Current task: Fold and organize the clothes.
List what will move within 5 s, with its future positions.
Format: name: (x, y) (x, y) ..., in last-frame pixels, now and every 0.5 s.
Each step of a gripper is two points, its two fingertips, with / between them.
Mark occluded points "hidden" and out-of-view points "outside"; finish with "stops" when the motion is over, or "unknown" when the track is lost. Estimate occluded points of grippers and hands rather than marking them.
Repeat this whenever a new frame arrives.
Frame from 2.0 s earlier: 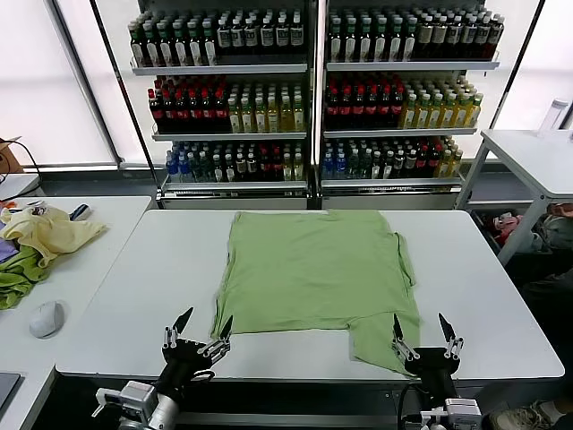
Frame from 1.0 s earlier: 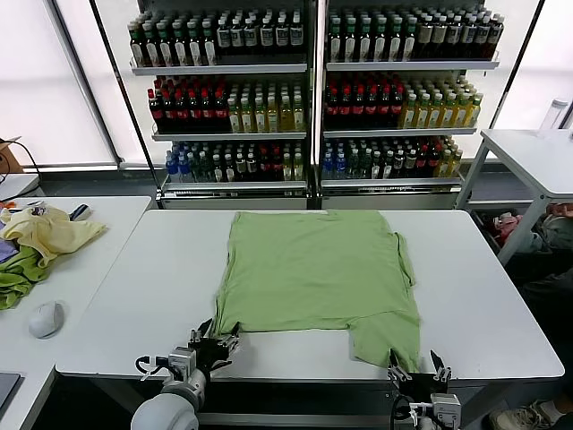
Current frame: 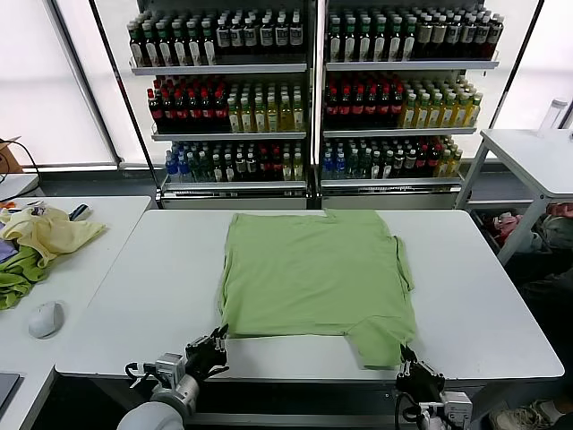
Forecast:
light green polo shirt: (319, 280) (316, 268) (315, 256) (313, 254) (313, 254) (313, 254) (313, 255) (310, 257) (300, 271) (292, 294) (290, 300)
robot's left gripper: (225, 324)/(228, 324) (223, 305)/(225, 305) (226, 283)/(228, 283) (232, 265)/(234, 266) (226, 264)/(241, 269) (210, 273)/(240, 281) (224, 278)/(237, 281) (226, 285)/(228, 286) (207, 302)/(209, 303) (186, 327)/(194, 330) (170, 307)/(199, 314)
robot's right gripper: (405, 335)/(402, 335) (410, 297)/(407, 297) (408, 262)/(405, 262) (395, 245)/(392, 245) (395, 254)/(378, 257) (416, 280)/(383, 284) (405, 290)/(387, 291) (393, 295)/(390, 295) (388, 311)/(385, 312) (394, 328)/(382, 331) (408, 287)/(374, 293)

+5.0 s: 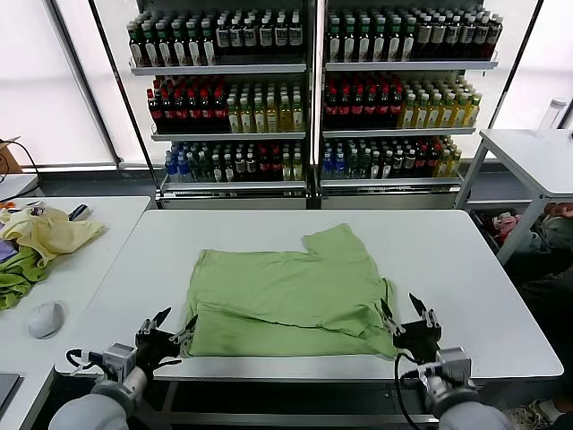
light green polo shirt: (290, 300) (290, 300) (290, 300) (290, 300) (289, 299) (286, 298) (285, 298) (285, 304) (285, 314) stops
robot's left gripper: (170, 307)/(199, 314) (182, 273)/(215, 278) (189, 254)/(219, 257) (197, 255)/(225, 257) (209, 258)/(224, 259) (214, 259)/(216, 259) (211, 251)/(212, 251) (209, 264)/(211, 264) (208, 292)/(210, 293) (199, 291)/(213, 294) (181, 292)/(215, 295)
robot's right gripper: (408, 287)/(374, 293) (387, 244)/(355, 249) (375, 231)/(346, 235) (370, 237)/(343, 239) (358, 246)/(342, 247) (352, 248)/(347, 248) (352, 240)/(350, 240) (362, 254)/(360, 254) (368, 287)/(366, 287) (377, 295)/(362, 298) (393, 296)/(359, 303)

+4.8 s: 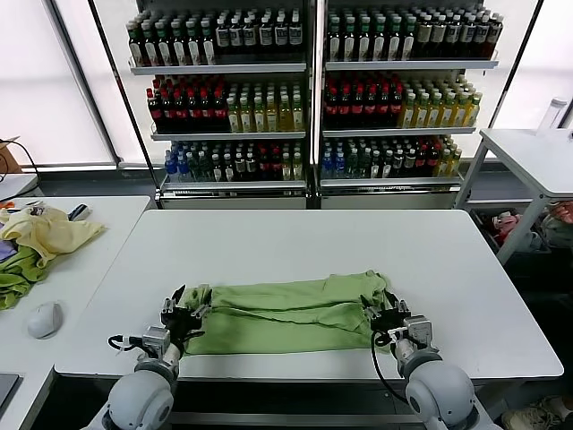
light green polo shirt: (286, 316) (286, 316) (286, 316) (283, 316) (271, 314) (255, 310) (240, 305) (231, 304) stops
robot's left gripper: (184, 288)/(212, 292) (176, 303)/(211, 304) (180, 315)/(207, 312) (192, 314)/(199, 311) (173, 301)/(175, 300) (102, 261)/(104, 260) (172, 253)/(174, 252) (245, 271)/(247, 271) (263, 277)/(279, 275) (197, 281)/(227, 278) (177, 296)/(206, 290)
robot's right gripper: (387, 296)/(360, 301) (394, 296)/(359, 303) (394, 294)/(359, 301) (396, 292)/(361, 298) (398, 288)/(363, 295) (399, 284)/(364, 291) (404, 285)/(368, 292) (410, 287)/(373, 294) stops

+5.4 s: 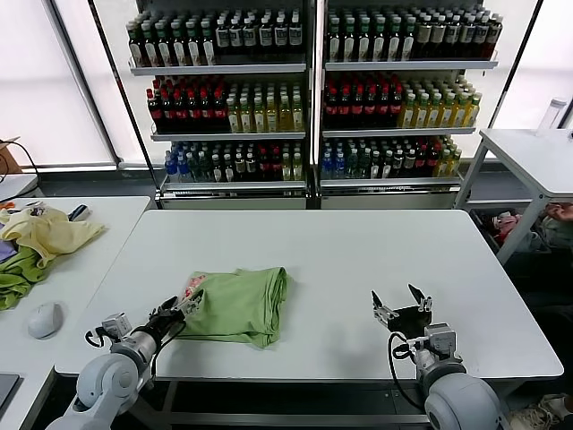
light green polo shirt: (232, 306) (236, 305) (240, 303) (212, 292) (183, 282) (155, 271) (217, 274) (242, 283) (248, 287) stops
robot's left gripper: (178, 301)/(205, 294) (198, 296)/(211, 290) (207, 288)/(209, 286) (189, 280)/(190, 278) (102, 241)/(103, 240) (161, 241)/(163, 240) (251, 254)/(253, 253) (282, 257)/(299, 259) (212, 254)/(244, 254) (162, 257)/(198, 254) (149, 261)/(185, 257)
robot's right gripper: (409, 290)/(372, 297) (414, 292)/(377, 299) (417, 294)/(379, 301) (419, 290)/(381, 297) (419, 284)/(381, 291) (422, 287)/(383, 293) (428, 288)/(389, 293) (420, 283)/(382, 289) (371, 272)/(336, 275) (319, 272)/(286, 277) (305, 280)/(281, 284)

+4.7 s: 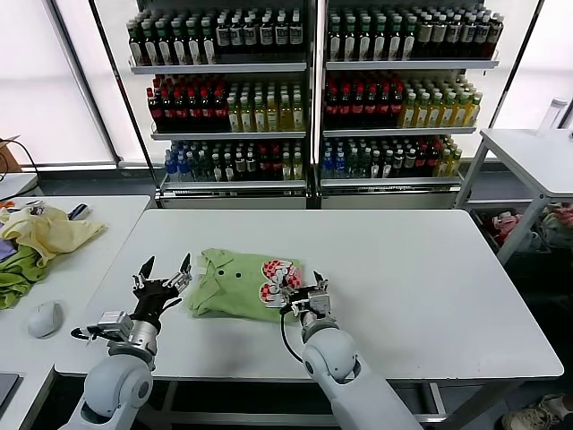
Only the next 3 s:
light green polo shirt: (248, 287) (251, 286) (275, 279) (311, 270) stops
robot's left gripper: (154, 259)/(190, 255) (148, 260)/(184, 256) (151, 259)/(187, 255) (162, 259)/(198, 256) (175, 263)/(212, 262) (185, 266)/(222, 268) (185, 272)/(223, 275)
robot's right gripper: (314, 275)/(282, 281) (300, 281)/(284, 284) (316, 274)/(313, 274) (356, 254)/(348, 256) (386, 249)/(359, 256) (417, 268)/(379, 274) (429, 272)/(389, 278)

